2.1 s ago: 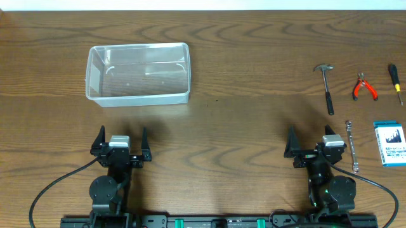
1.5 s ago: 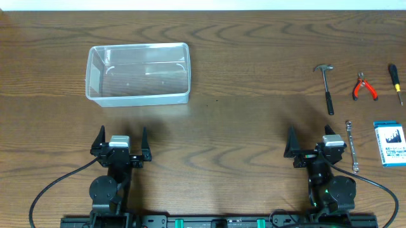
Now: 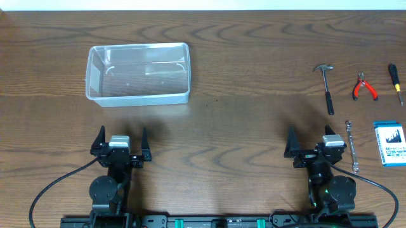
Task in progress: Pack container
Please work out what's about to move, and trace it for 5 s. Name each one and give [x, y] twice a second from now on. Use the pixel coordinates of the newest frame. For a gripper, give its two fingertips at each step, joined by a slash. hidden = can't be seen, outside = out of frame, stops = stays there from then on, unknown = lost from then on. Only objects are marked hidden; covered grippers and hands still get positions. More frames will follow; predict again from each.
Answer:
robot's left gripper: [113, 124]/[148, 128] [113, 124]/[148, 128] [113, 124]/[148, 128] [113, 124]/[148, 128] [113, 124]/[148, 128] [113, 124]/[148, 128] [113, 124]/[148, 128] [113, 124]/[148, 128] [112, 124]/[148, 128] [115, 126]/[148, 128] [99, 107]/[137, 110]
robot's right gripper: [291, 129]/[325, 126] [291, 129]/[325, 126] [291, 129]/[325, 126] [290, 128]/[322, 127] [292, 125]/[315, 124] [301, 123]/[333, 124] [277, 104]/[307, 102] [280, 58]/[318, 58] [263, 78]/[301, 72] [245, 68]/[283, 58] [245, 67]/[283, 57]

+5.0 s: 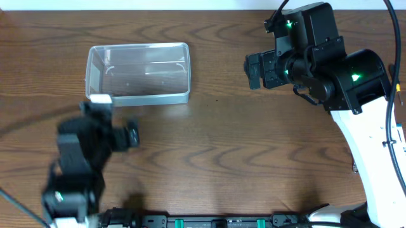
robot's left gripper: [99, 107]/[137, 110] [85, 76]/[124, 76] [45, 72]/[85, 64] [50, 79]/[89, 71] [54, 89]/[92, 80] stops
robot's right gripper: [245, 67]/[283, 57] [231, 56]/[267, 49] [192, 74]/[224, 62] [182, 68]/[212, 57] [176, 49]/[208, 42] [184, 54]/[214, 50] [187, 63]/[217, 59] [174, 72]/[204, 65] [177, 79]/[205, 72] [179, 83]/[207, 78] [180, 77]/[208, 74]

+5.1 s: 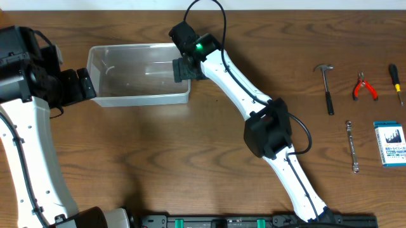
clear plastic container: [138, 74] [142, 74] [146, 74] [147, 73] [150, 74] [163, 82] [177, 90] [203, 94] [220, 105] [218, 109] [221, 111]
robot's right gripper: [181, 76]/[208, 74] [192, 72]/[206, 71] [196, 69]/[200, 69] [195, 62]/[196, 62] [200, 63]/[201, 63] [215, 73]/[215, 73] [230, 77]/[231, 77] [252, 67]/[253, 67] [267, 87]/[268, 87] [275, 99]/[276, 99] [273, 98]/[274, 98]

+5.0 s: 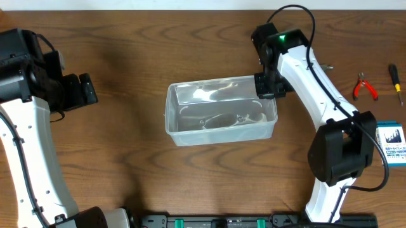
clear plastic container: [221, 111] [222, 115] [227, 117] [228, 117] [228, 117] [231, 116] [232, 116] stops
robot's right gripper: [273, 98]/[274, 98] [274, 106]/[274, 106] [279, 109]/[280, 109] [280, 114]/[281, 114] [280, 115]/[281, 115] [283, 115]/[284, 115] [284, 114]/[285, 114] [283, 113]/[292, 112] [278, 110]/[296, 108] [276, 69]/[313, 66] [311, 60]/[355, 59]

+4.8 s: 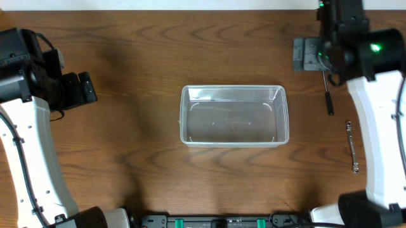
robot's left gripper: [56, 96]/[94, 87] [62, 93]/[99, 85] [111, 80]/[144, 88] [113, 79]/[147, 89] [113, 81]/[147, 91] [109, 79]/[144, 89] [108, 75]/[143, 86] stops
robot's right gripper: [301, 55]/[343, 54] [322, 72]/[367, 73] [324, 75]/[367, 76] [323, 77]/[366, 77] [314, 96]/[320, 96] [273, 141]/[273, 141] [263, 160]/[263, 160] [253, 162]/[253, 162] [253, 158]/[253, 158] [251, 150]/[251, 150] [251, 148]/[251, 148]

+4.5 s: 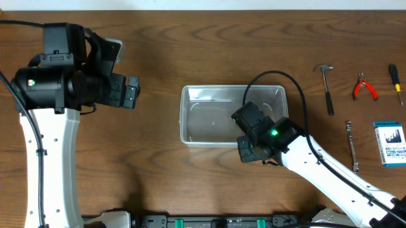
robot's right gripper: [251, 150]/[251, 150] [251, 148]/[251, 148] [251, 148]/[251, 148] [250, 146]/[250, 146] [245, 147]/[245, 147] [241, 143]/[241, 143] [239, 142]/[239, 142] [235, 141]/[235, 141] [230, 143]/[230, 143] [223, 142]/[223, 142] [220, 141]/[220, 141]

